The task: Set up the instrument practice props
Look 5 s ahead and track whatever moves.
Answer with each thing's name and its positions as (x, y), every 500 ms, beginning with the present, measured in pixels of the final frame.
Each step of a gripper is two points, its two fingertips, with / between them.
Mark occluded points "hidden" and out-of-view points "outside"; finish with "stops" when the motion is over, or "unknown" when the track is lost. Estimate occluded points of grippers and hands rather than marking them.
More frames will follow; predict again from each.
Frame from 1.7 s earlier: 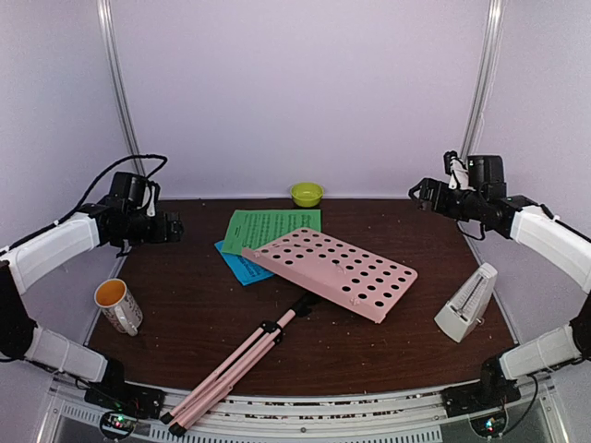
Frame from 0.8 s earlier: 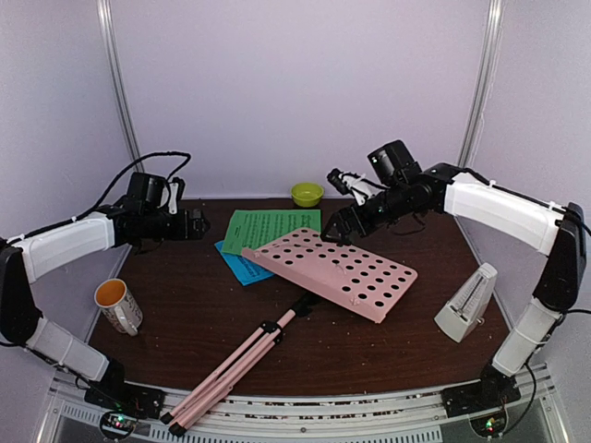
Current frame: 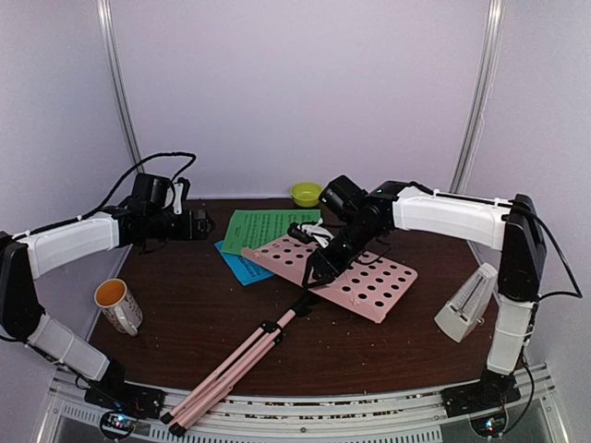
pink music stand: (300, 306) (300, 306) (300, 306) (312, 294) (338, 253) (353, 189) (354, 138) (349, 112) (349, 106) stops
left gripper: (215, 222)/(212, 226) (215, 222)/(212, 226) (215, 221)/(212, 225) (214, 219)/(211, 223) (212, 213)/(210, 216) (218, 214)/(212, 223) (243, 229)/(232, 247) (287, 246)/(273, 268) (304, 234)/(289, 261) (307, 226)/(297, 254) (307, 230)/(301, 253)
right gripper: (304, 286)/(316, 286) (308, 288)/(317, 288) (311, 290)/(318, 289) (321, 277)/(328, 276) (345, 238)/(352, 240) (364, 188)/(370, 194) (362, 157)/(368, 170) (340, 148)/(349, 170) (335, 148)/(345, 168) stops

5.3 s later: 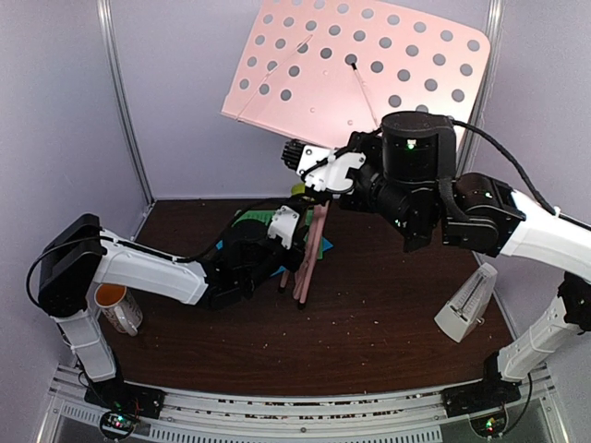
pink music stand: (349, 107) (346, 108) (336, 109) (342, 113) (352, 117) (350, 122) (346, 124) (343, 124) (338, 123) (329, 121) (333, 120)
left gripper: (307, 235)/(301, 254) (297, 246)/(292, 258) (292, 250)/(288, 261) (291, 252)/(287, 262) (292, 256)/(288, 266) (291, 258)/(287, 268) (290, 258)/(286, 268) (289, 260)/(285, 269) (288, 261)/(285, 270) (287, 263)/(282, 273) (292, 266)/(286, 277)
right gripper: (331, 150)/(341, 171) (330, 147)/(337, 171) (326, 140)/(329, 173) (322, 119)/(312, 195) (316, 105)/(299, 200) (295, 128)/(274, 238) (303, 239)/(287, 318) (317, 284)/(340, 316) (310, 268)/(329, 297) (308, 260)/(325, 289) (326, 264)/(343, 288)

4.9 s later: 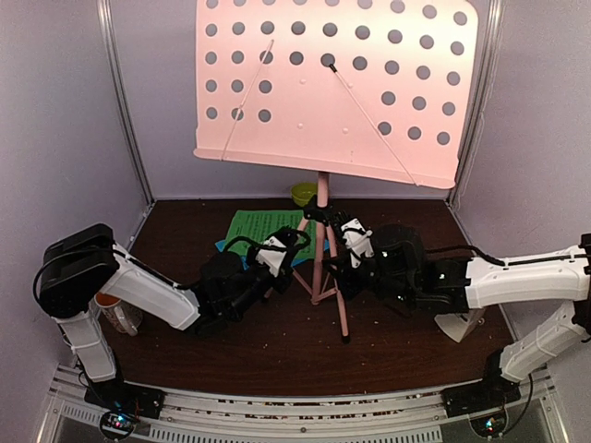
pink music stand: (331, 119) (344, 124) (336, 125) (343, 115) (347, 112) (354, 110) (356, 109) (356, 109) (355, 108) (353, 107) (367, 110)
left gripper: (291, 266)/(285, 276) (297, 271)/(289, 283) (299, 271)/(292, 283) (305, 262)/(298, 277) (305, 265)/(295, 281) (302, 273)/(288, 290) (307, 278)/(289, 293) (312, 277)/(292, 293) (312, 275)/(293, 289) (311, 273)/(296, 283) (308, 276)/(290, 289)
right gripper: (324, 263)/(342, 288) (336, 269)/(354, 288) (342, 271)/(360, 289) (350, 257)/(367, 276) (351, 253)/(369, 272) (352, 251)/(371, 268) (361, 269)/(378, 285) (362, 286)/(380, 302) (361, 289)/(380, 305) (363, 289)/(380, 304) (368, 297)/(385, 312)

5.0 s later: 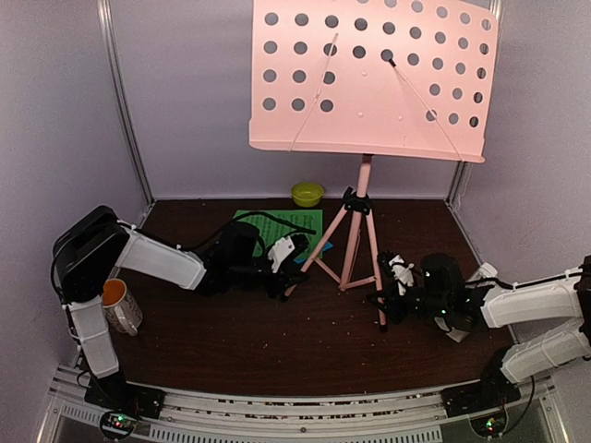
pink music stand: (368, 110) (383, 114) (375, 113) (355, 108) (341, 105) stops
left gripper: (308, 276)/(290, 289) (302, 280)/(280, 293) (293, 283)/(273, 296) (288, 278)/(268, 293) (282, 276)/(263, 291) (275, 281)/(256, 296) (267, 287)/(246, 301) (264, 290)/(244, 303) (260, 294)/(240, 306) (261, 293)/(243, 304) (275, 281)/(254, 292)
right gripper: (368, 297)/(385, 312) (375, 309)/(394, 322) (374, 312)/(394, 325) (368, 300)/(386, 313) (364, 294)/(382, 308) (365, 303)/(385, 316) (374, 312)/(396, 325) (378, 315)/(398, 326) (383, 317)/(402, 328) (377, 302)/(394, 313) (375, 304)/(394, 315)

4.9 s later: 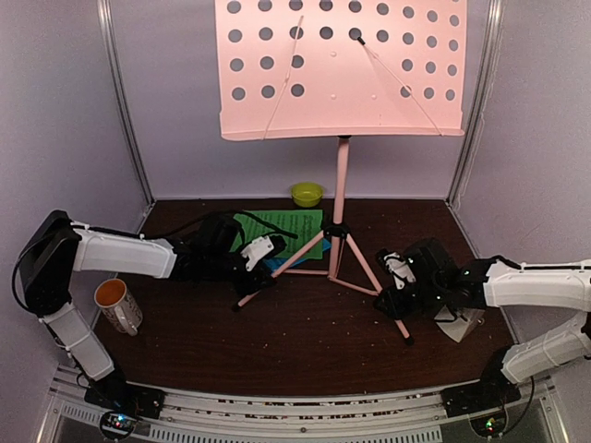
pink music stand: (340, 106) (349, 107) (342, 103) (331, 99) (325, 96) stops
left gripper: (275, 281)/(254, 292) (272, 281)/(251, 293) (270, 273)/(251, 285) (267, 263)/(247, 277) (253, 252)/(238, 265) (234, 243)/(229, 253) (232, 243)/(226, 251) (236, 240)/(229, 249) (236, 238)/(231, 246) (238, 236)/(235, 240) (234, 230)/(232, 233)
right gripper: (375, 304)/(394, 315) (375, 307)/(393, 318) (368, 299)/(386, 311) (360, 286)/(377, 299) (356, 280)/(373, 293) (356, 280)/(373, 293) (357, 279)/(373, 290) (357, 276)/(372, 286) stops

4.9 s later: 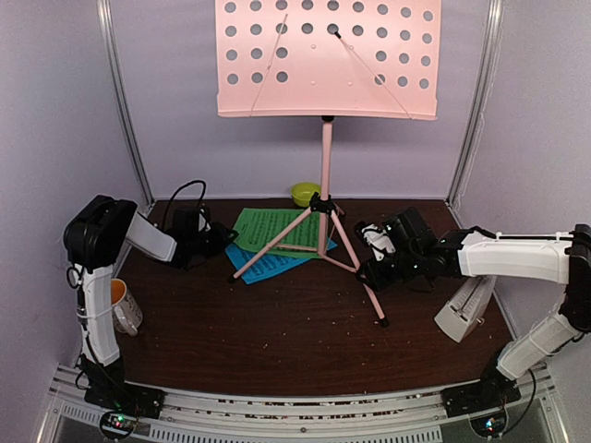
green sheet music: (278, 233) (267, 230) (227, 215) (203, 214) (226, 228) (253, 240) (279, 238) (333, 159) (379, 89) (389, 53) (380, 43)
left gripper: (238, 233)/(236, 236) (222, 221)/(221, 225) (192, 197)/(191, 201) (183, 207)/(182, 210) (179, 224)/(178, 228) (188, 222)/(188, 225) (190, 196)/(192, 204) (201, 114)/(213, 126) (230, 59)/(250, 69) (257, 46)/(279, 56) (272, 49)/(285, 56)
right gripper: (356, 275)/(372, 286) (353, 267)/(368, 281) (356, 246)/(373, 267) (345, 238)/(368, 262) (320, 241)/(344, 260) (306, 230)/(316, 240) (307, 214)/(307, 218) (371, 140)/(371, 144) (423, 67)/(422, 72) (435, 19)/(433, 23) (429, 4)/(427, 9)

